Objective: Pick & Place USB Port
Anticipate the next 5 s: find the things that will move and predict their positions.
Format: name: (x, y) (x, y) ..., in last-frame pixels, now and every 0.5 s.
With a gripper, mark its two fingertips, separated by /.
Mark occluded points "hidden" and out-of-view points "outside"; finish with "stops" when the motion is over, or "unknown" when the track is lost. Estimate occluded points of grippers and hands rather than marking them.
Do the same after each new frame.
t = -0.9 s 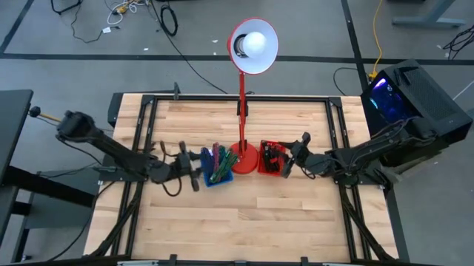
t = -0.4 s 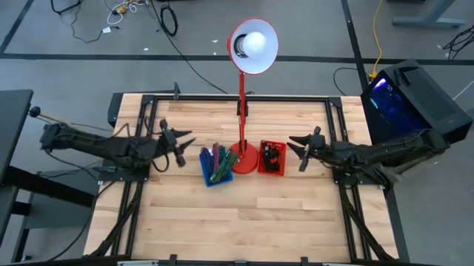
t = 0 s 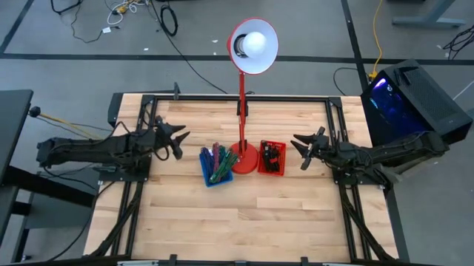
robot's left gripper: (186, 126)/(190, 132) (186, 127)/(189, 133) (178, 125)/(181, 130) (177, 124)/(180, 129) (177, 124)/(180, 129) (177, 124)/(180, 129) (181, 130)/(183, 135) (187, 151)/(186, 158) stops
robot's right gripper: (291, 141)/(293, 136) (291, 140)/(294, 135) (304, 131)/(306, 126) (320, 117)/(321, 114) (315, 120)/(318, 116) (298, 165)/(297, 158) (297, 160)/(296, 153) stops

